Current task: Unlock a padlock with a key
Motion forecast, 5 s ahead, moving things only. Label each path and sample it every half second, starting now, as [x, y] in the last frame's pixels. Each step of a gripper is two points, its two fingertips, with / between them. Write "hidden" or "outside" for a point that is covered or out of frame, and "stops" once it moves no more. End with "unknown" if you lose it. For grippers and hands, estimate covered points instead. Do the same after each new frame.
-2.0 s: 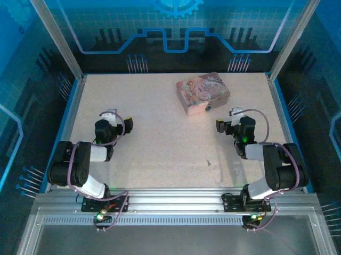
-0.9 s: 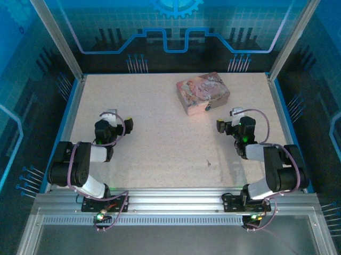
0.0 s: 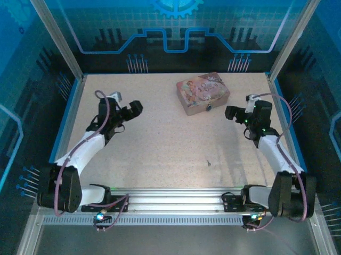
pink illustrated tin box: [203, 94] [203, 94] [203, 94] [202, 95] [200, 98] [190, 110] [185, 116] stops
small blue padlock: [208, 107] [210, 107] [209, 107] [208, 109] [205, 112] [191, 126] [186, 133] stops
robot's left gripper: [123, 109]/[138, 102] [159, 105]/[173, 100] [178, 100]/[189, 94] [184, 99]/[193, 95] [180, 102]/[189, 98] [168, 114]/[178, 110] [160, 119]/[171, 115] [156, 116]/[170, 111] [149, 118]/[162, 113] [147, 133]/[159, 128] [145, 133]/[158, 128]
robot's right gripper: [232, 108]/[249, 112] [228, 92]/[241, 99] [222, 84]/[233, 91] [219, 88]/[227, 93] [217, 95]/[225, 99] [206, 110]/[215, 113] [199, 121]/[210, 123] [200, 123]/[214, 127] [204, 135]/[219, 137] [206, 160]/[219, 162] [208, 163]/[215, 165]

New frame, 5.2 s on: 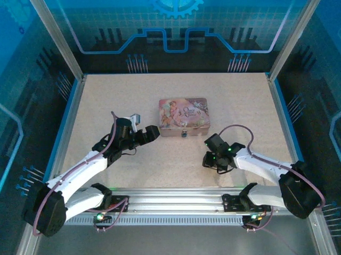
small metal key: hidden hidden hidden hidden [195, 136] [188, 136] [185, 134] [180, 127] stops
robot's left gripper: [145, 133]/[158, 128] [145, 133]/[158, 128] [145, 133]/[158, 128] [148, 131]/[159, 126] [165, 126]/[173, 123] [181, 130]/[188, 129] [185, 129]/[186, 129] [177, 123]/[177, 123] stops
robot's right gripper: [208, 162]/[214, 164] [209, 163]/[213, 165] [211, 163]/[211, 163] [207, 152]/[207, 152] [199, 137]/[199, 137] [190, 136]/[191, 136] [189, 136]/[189, 136] [199, 131]/[204, 131] [188, 131]/[192, 128] [177, 129]/[179, 127] [178, 127]/[179, 127]

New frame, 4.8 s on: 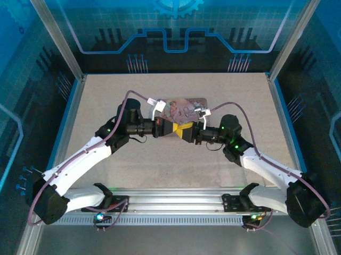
small metal key: [178, 127] [178, 127] [178, 130] [193, 139] [204, 146] [210, 148] [211, 150] [211, 152] [211, 150] [207, 139] [203, 129]
robot's left gripper: [177, 123]/[177, 123] [177, 123]/[177, 123] [175, 122]/[178, 123] [170, 113]/[180, 115] [188, 111]/[200, 115] [199, 111]/[211, 115] [200, 117]/[212, 122] [200, 124]/[212, 130] [199, 125]/[211, 131] [183, 109]/[197, 115] [160, 131]/[174, 134]
robot's right gripper: [177, 128]/[179, 126] [179, 128]/[179, 127] [180, 128]/[180, 128] [193, 132]/[193, 132] [208, 147]/[208, 147] [214, 150]/[214, 150] [215, 152]/[215, 152] [216, 153]/[216, 153] [215, 154]/[215, 154] [211, 147]/[211, 147] [206, 129]/[206, 129]

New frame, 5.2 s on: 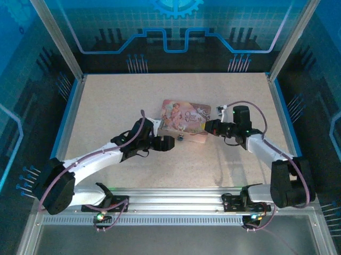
small metal key: [201, 124] [200, 124] [200, 124] [199, 123] [199, 123] [199, 123] [200, 123] [202, 123] [203, 135] [200, 143] [197, 142]
robot's left gripper: [161, 137]/[173, 139] [173, 139]/[185, 141] [175, 141]/[186, 144] [178, 137]/[189, 139] [180, 136]/[188, 137] [181, 136]/[188, 137] [184, 135]/[189, 136] [185, 135]/[188, 136] [190, 135]/[193, 135] stops
robot's right gripper: [204, 126]/[204, 126] [202, 122]/[202, 122] [202, 124]/[202, 124] [202, 125]/[202, 125] [202, 125]/[202, 125] [202, 124]/[202, 124] [202, 125]/[202, 125] [205, 123]/[205, 123] [206, 138]/[206, 138] [203, 143]/[203, 143] [199, 141]/[199, 141]

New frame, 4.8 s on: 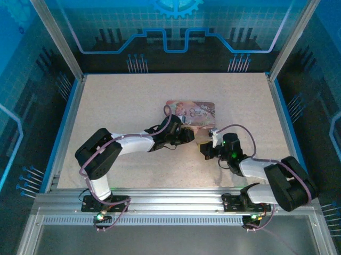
pink illustrated tin box: [190, 120] [190, 120] [189, 118] [188, 118] [188, 118] [188, 118] [188, 118] [188, 118] [187, 118] [185, 117] [184, 116]
small metal key: [198, 143] [196, 140] [197, 139] [196, 138] [195, 137] [195, 137] [195, 137] [194, 137] [194, 136] [192, 135] [192, 134]
robot's left gripper: [192, 134]/[195, 133] [192, 134]/[195, 133] [191, 131]/[194, 130] [190, 131]/[193, 130] [190, 132]/[193, 131] [190, 132]/[193, 131] [190, 132]/[193, 131] [190, 133]/[192, 131] [189, 132]/[192, 131] [187, 131]/[190, 130] [187, 130]/[189, 128]
robot's right gripper: [201, 144]/[201, 144] [199, 140]/[199, 140] [199, 139]/[199, 139] [199, 139]/[199, 139] [198, 138]/[198, 138] [198, 137]/[198, 137] [198, 138]/[198, 138] [197, 138]/[198, 138] [197, 137]/[197, 137] [195, 136]/[195, 135] [194, 134]/[194, 134]

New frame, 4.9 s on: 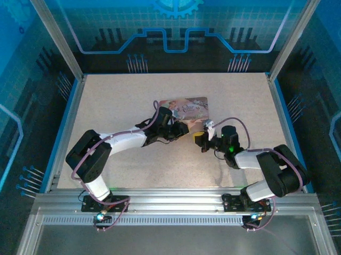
small metal key: [192, 134] [192, 134] [191, 134] [191, 134] [191, 134] [190, 133] [188, 131] [189, 135] [190, 139] [190, 143] [189, 143]
robot's left gripper: [187, 130]/[189, 128] [186, 130]/[188, 129] [186, 130]/[189, 129] [186, 130]/[189, 129] [186, 130]/[189, 129] [186, 130]/[188, 128] [185, 129]/[187, 127] [184, 128]/[186, 126] [186, 133]/[188, 132] [182, 137]/[188, 132] [176, 139]/[182, 134]
robot's right gripper: [194, 134]/[194, 134] [195, 134]/[195, 134] [194, 135]/[194, 135] [194, 134]/[194, 134] [193, 135]/[193, 134] [192, 133]/[192, 133] [190, 131]/[190, 131] [189, 130]/[189, 130] [191, 136]/[191, 136] [192, 143]/[193, 143] [192, 143]/[192, 143]

